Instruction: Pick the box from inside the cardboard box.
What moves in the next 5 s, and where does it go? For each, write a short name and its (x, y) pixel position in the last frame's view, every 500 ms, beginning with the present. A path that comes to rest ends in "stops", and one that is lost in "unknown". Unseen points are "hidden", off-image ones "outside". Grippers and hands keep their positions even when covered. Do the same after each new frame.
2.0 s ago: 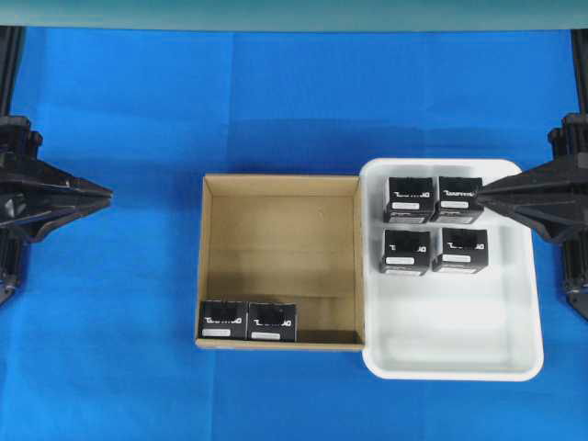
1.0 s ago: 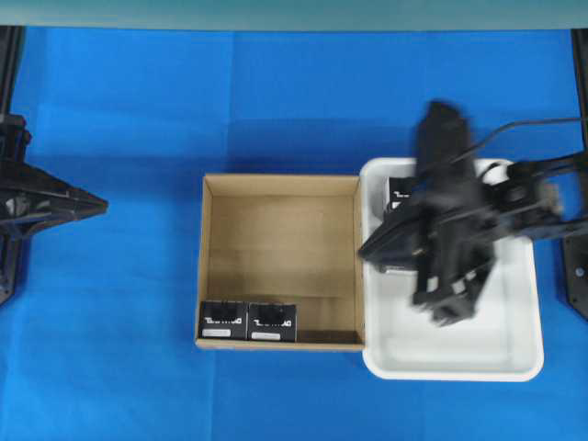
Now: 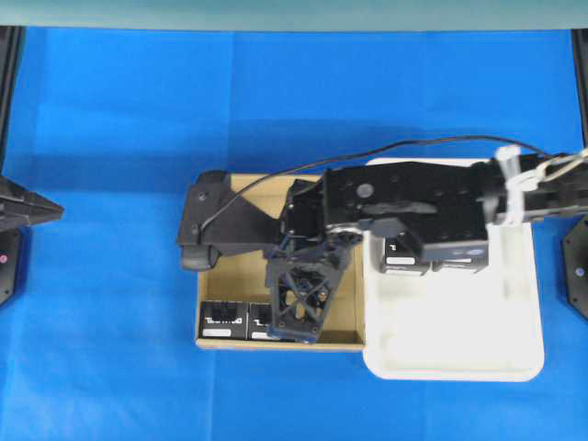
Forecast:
small black box with white label: (272, 322) (272, 322) (272, 322) (272, 322) (272, 322) (274, 320) (278, 306) (278, 280) (279, 254) (279, 243) (279, 243)
robot's right gripper: (285, 280) (272, 276) (267, 284) (269, 302) (268, 308) (275, 305) (281, 277) (282, 237) (281, 221) (273, 219) (288, 151)

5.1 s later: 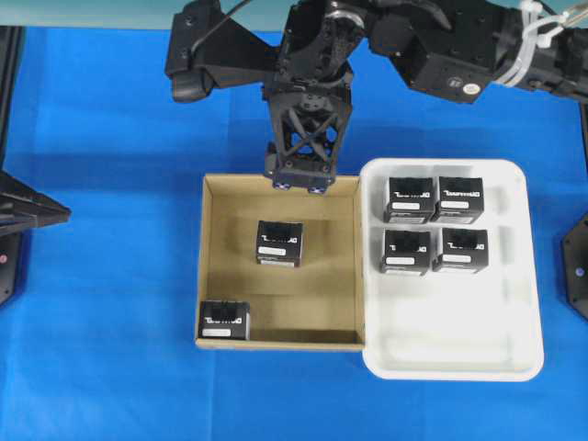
small black box with white label: (279, 243) (279, 243) (279, 243) (279, 243) (279, 243) (279, 243) (282, 237) (289, 221) (348, 214) (418, 208) (434, 270)
robot's right gripper: (288, 144) (294, 139) (280, 197) (281, 224) (278, 234) (280, 248) (277, 249) (283, 227) (351, 195) (434, 204) (446, 283)

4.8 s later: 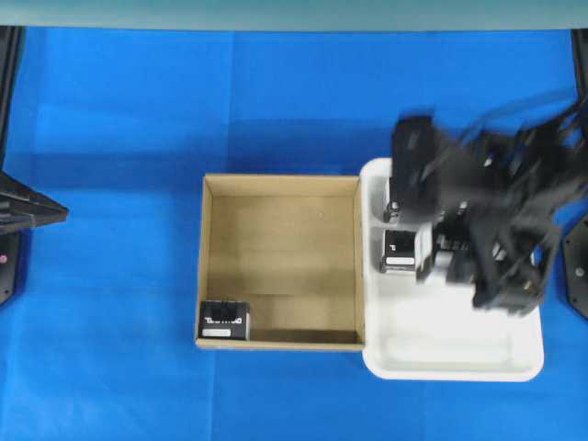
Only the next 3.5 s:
small black box with white label: (445, 252) (420, 296) (411, 306) stops
robot's right gripper: (456, 251) (427, 301) (413, 307) (410, 308) (406, 308) (406, 302) (434, 253) (468, 228)

